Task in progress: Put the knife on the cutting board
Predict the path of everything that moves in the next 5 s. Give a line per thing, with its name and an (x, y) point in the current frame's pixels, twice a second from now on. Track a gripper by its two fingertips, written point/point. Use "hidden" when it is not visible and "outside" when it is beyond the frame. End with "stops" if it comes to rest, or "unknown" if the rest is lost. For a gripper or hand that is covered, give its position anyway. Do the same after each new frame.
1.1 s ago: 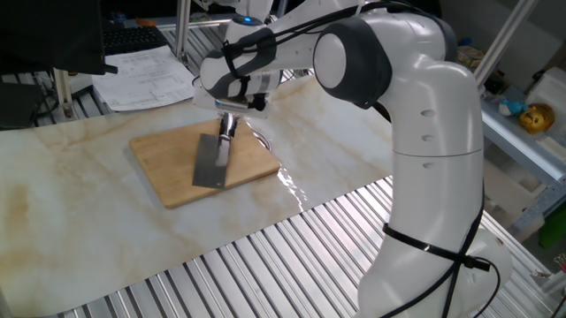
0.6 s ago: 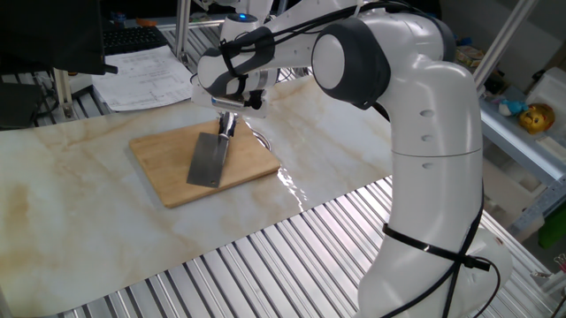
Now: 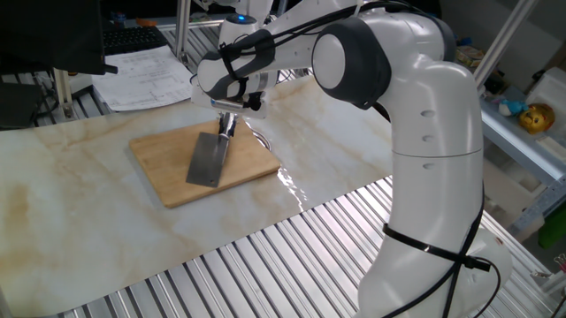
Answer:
gripper: (230, 134)/(223, 133) (230, 134)/(222, 133) (230, 134)/(222, 133) (230, 134)/(222, 133) (240, 136)/(212, 130) (245, 124)/(215, 120) (255, 118)/(224, 115) (260, 116)/(229, 115) (260, 116)/(229, 115) (260, 116)/(229, 115) (245, 116)/(245, 116)

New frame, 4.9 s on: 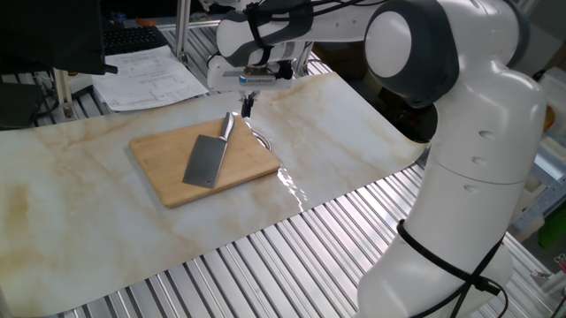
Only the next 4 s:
gripper: (260, 116)/(229, 115) (245, 119)/(245, 119) (244, 121)/(244, 121) (249, 117)/(249, 117) (251, 115)/(251, 115) (250, 115)/(250, 115) (239, 116)/(239, 116) (223, 120)/(223, 120) (225, 117)/(225, 117)

